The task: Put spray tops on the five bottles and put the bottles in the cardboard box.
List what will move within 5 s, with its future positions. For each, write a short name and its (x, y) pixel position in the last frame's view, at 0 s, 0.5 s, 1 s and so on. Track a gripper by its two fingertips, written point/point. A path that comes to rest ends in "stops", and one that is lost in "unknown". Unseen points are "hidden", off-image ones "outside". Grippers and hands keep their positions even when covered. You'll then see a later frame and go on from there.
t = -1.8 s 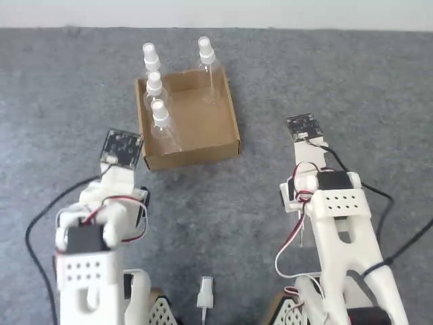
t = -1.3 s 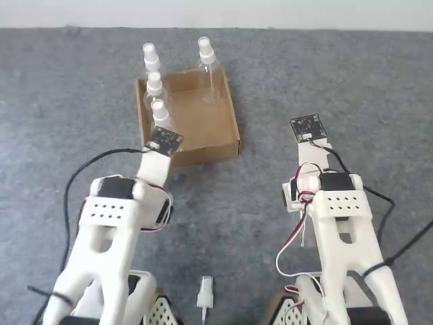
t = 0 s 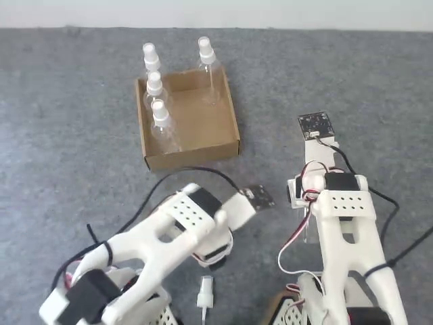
white spray top with dip tube: (205, 297) (205, 297) (205, 297) (205, 297) (205, 297) (205, 297) (205, 297) (205, 297) (205, 297) (207, 294) (215, 283)
left gripper: (200, 251)/(213, 265) (202, 255)/(216, 269) (179, 221)/(195, 232) (159, 198)/(182, 201) (135, 180)/(154, 180) (132, 177)/(152, 175) (129, 194)/(144, 195) (122, 203)/(135, 203) (120, 206)/(133, 206) stops

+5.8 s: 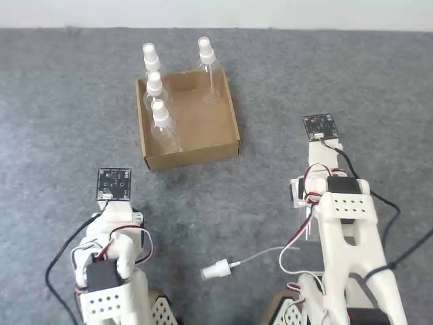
white spray top with dip tube: (228, 266) (228, 266) (228, 266) (228, 266) (228, 266) (228, 266) (228, 266) (225, 260) (224, 252) (211, 228) (188, 192)
clear plastic bottle: (318, 217) (319, 217) (320, 217) (324, 216) (328, 214) (334, 213) stops
left gripper: (120, 207)/(133, 207) (120, 204)/(132, 204) (125, 203)/(136, 203) (147, 208)/(158, 211) (169, 213)/(179, 220) (191, 234)/(200, 245) (206, 255)/(212, 269) (208, 258)/(214, 271) (208, 253)/(215, 264) (196, 233)/(203, 243) (174, 204)/(184, 212)
right gripper: (302, 208)/(333, 205) (303, 208)/(334, 205) (304, 208)/(335, 205) (308, 206)/(340, 205) (313, 204)/(344, 205) (319, 203)/(350, 204) stops

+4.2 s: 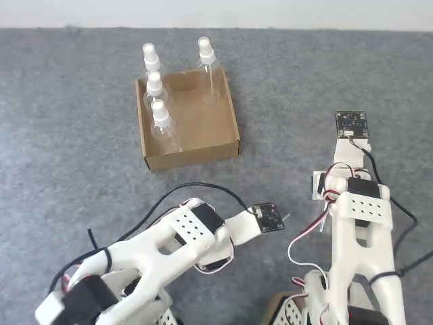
white spray top with dip tube: (225, 250) (202, 214) (179, 177) (156, 150) (131, 138) (108, 133) (85, 128) (69, 151) (67, 183) (72, 196) (75, 197)
left gripper: (208, 251)/(215, 262) (187, 222)/(196, 231) (166, 193)/(176, 200) (146, 169)/(158, 173) (128, 154)/(141, 155) (110, 148)/(123, 146) (92, 142)/(106, 138) (77, 162)/(91, 156) (74, 194)/(85, 186) (78, 202)/(85, 193) (77, 200)/(87, 192)

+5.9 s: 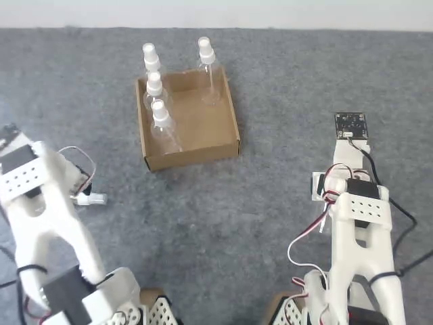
white spray top with dip tube: (81, 198) (81, 198) (81, 198) (81, 198) (81, 198) (81, 198) (81, 198) (81, 198) (74, 190) (68, 188) (55, 175)
left gripper: (75, 197)/(89, 190) (56, 189)/(71, 192) (56, 182)/(69, 196) (65, 179)/(74, 198) (76, 178)/(81, 199) (83, 181)/(87, 202) (91, 186)/(94, 206) (95, 191)/(99, 209) (92, 181)/(97, 198) (83, 175)/(93, 194) (70, 164)/(81, 178)

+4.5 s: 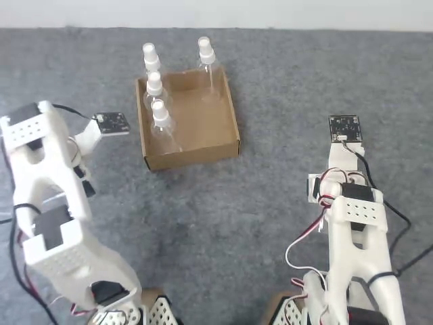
white spray top with dip tube: (68, 188) (55, 175) (50, 171) (48, 183) hidden hidden (59, 155) (86, 150) (106, 143) (121, 136) (141, 127)
clear plastic bottle: (334, 211) (334, 211) (334, 211) (334, 211) (334, 211) hidden hidden (305, 197) (296, 195) (286, 192) (282, 193)
left gripper: (83, 175)/(93, 194) (70, 164)/(81, 178) (61, 157)/(74, 169) (58, 159)/(74, 167) (55, 160)/(72, 165) (44, 147)/(62, 145) (44, 136)/(62, 129) (60, 130)/(80, 119) (77, 127)/(98, 114) (93, 122)/(117, 110) (112, 113)/(137, 101)
right gripper: (317, 201)/(348, 203) (317, 201)/(348, 203) (317, 201)/(348, 203) (317, 201)/(348, 203) (317, 201)/(348, 203) (316, 189)/(349, 190) (309, 182)/(342, 180) (292, 183)/(325, 176) (275, 186)/(308, 174) (265, 189)/(297, 174) (260, 190)/(292, 175)

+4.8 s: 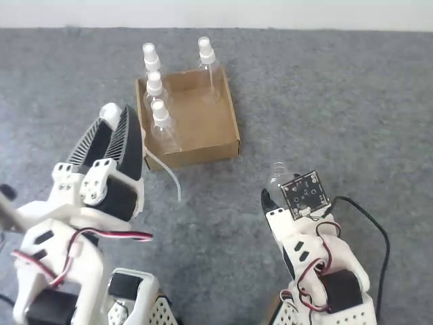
white spray top with dip tube: (131, 131) (155, 120) (179, 108) (194, 114) (206, 119) (197, 114) (189, 113) (184, 128) (184, 138) (188, 139) (191, 140)
clear plastic bottle: (286, 192) (277, 193) (268, 194) (264, 193) (260, 191) (255, 190) (251, 189) (251, 189) (245, 190) (235, 192) (229, 193)
left gripper: (103, 117)/(127, 104) (127, 107)/(152, 95) (151, 96)/(177, 86) (167, 101)/(192, 92) (179, 106)/(204, 97) (167, 102)/(193, 92) (158, 102)/(185, 91) (152, 117)/(179, 106) (152, 126)/(178, 116) (157, 127)/(183, 117) (160, 128)/(185, 118)
right gripper: (264, 189)/(296, 174) (255, 193)/(286, 176) (246, 196)/(276, 177) (242, 194)/(271, 174) (239, 193)/(267, 171) (234, 192)/(261, 169) (230, 191)/(257, 168) (230, 191)/(256, 167) (223, 191)/(249, 167) (213, 192)/(238, 165) (206, 193)/(231, 165)

